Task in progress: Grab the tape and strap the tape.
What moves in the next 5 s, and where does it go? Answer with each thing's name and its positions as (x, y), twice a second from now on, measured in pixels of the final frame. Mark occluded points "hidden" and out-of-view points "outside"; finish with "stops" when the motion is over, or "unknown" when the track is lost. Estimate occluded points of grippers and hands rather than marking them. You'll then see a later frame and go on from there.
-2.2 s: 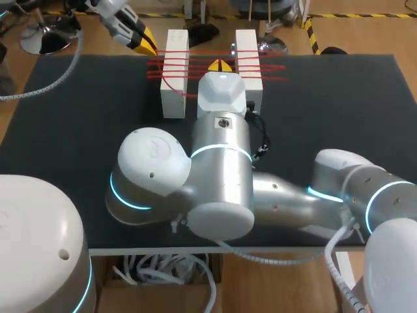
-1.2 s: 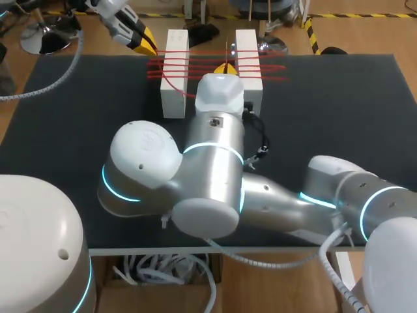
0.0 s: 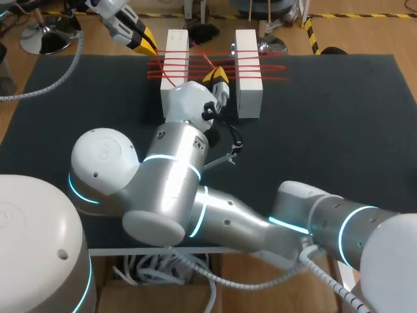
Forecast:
robot's right gripper: (219, 73) (215, 72) (217, 71) (217, 71) (221, 71) (213, 71) (206, 68) (209, 63) (208, 59) (204, 57) (200, 59)

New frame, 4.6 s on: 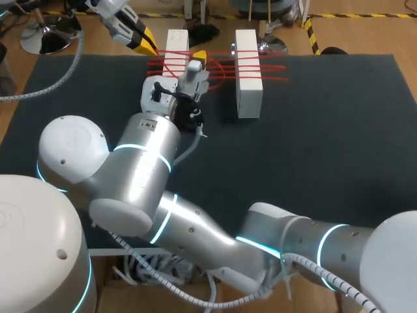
red tape tie: (189, 69) (188, 69) (187, 69) (186, 69) (185, 69) (185, 69) (183, 70) (182, 70) (182, 70) (182, 70) (166, 80)
robot's right gripper: (202, 57) (200, 58) (199, 58) (197, 59) (192, 58) (188, 58) (184, 59) (185, 57) (188, 60) (213, 50) (238, 40)

